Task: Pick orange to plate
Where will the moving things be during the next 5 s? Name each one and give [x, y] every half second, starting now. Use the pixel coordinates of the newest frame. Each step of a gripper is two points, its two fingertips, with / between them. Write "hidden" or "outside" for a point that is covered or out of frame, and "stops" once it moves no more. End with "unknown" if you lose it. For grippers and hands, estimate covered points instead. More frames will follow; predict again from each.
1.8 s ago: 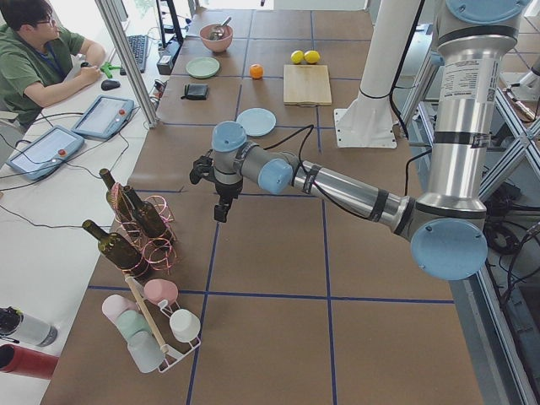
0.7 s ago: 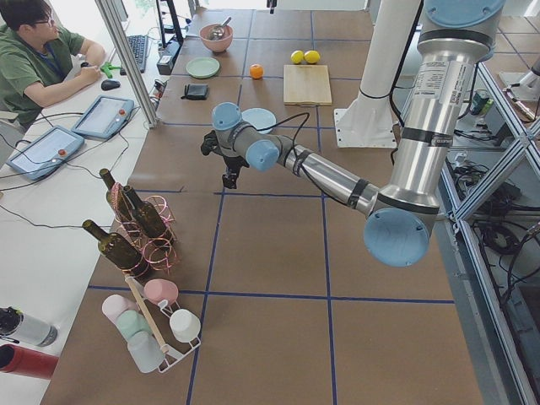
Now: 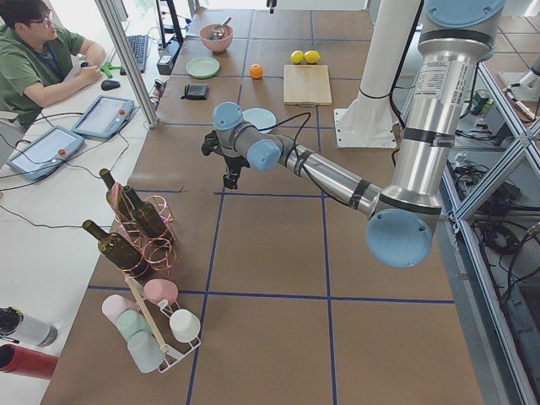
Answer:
orange: [256, 72] [256, 72] [256, 72] [256, 72] [256, 72] [256, 72] [256, 72] [256, 72] [254, 75] [248, 83] [245, 97]
robot's left gripper: [235, 188]/[247, 169] [236, 209]/[246, 187] [234, 236]/[243, 212] [247, 266]/[255, 239] [247, 272]/[254, 243] [246, 270]/[254, 241] stops
robot's right gripper: [272, 15]/[269, 9] [273, 15]/[270, 9] [270, 14]/[268, 8] [263, 24]/[262, 18] [259, 46]/[258, 38] [258, 65]/[257, 57] [256, 72]/[255, 63] [258, 76]/[257, 67] [258, 80]/[257, 72] [248, 85]/[248, 78] [244, 109]/[246, 100]

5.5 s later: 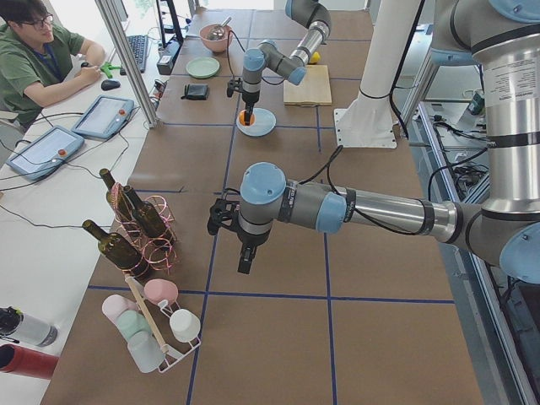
robot's left gripper: [244, 268]/[252, 239] [244, 268]/[252, 239] [244, 270]/[252, 240] [249, 277]/[256, 248] [265, 292]/[273, 262] [269, 293]/[277, 263] [268, 291]/[276, 261] stops
robot's right gripper: [247, 125]/[250, 115] [250, 126]/[253, 116] [251, 122]/[254, 110] [240, 82]/[243, 73] [232, 41]/[231, 33] [239, 15]/[235, 8] [264, 9]/[261, 2] [278, 8]/[276, 1] stops

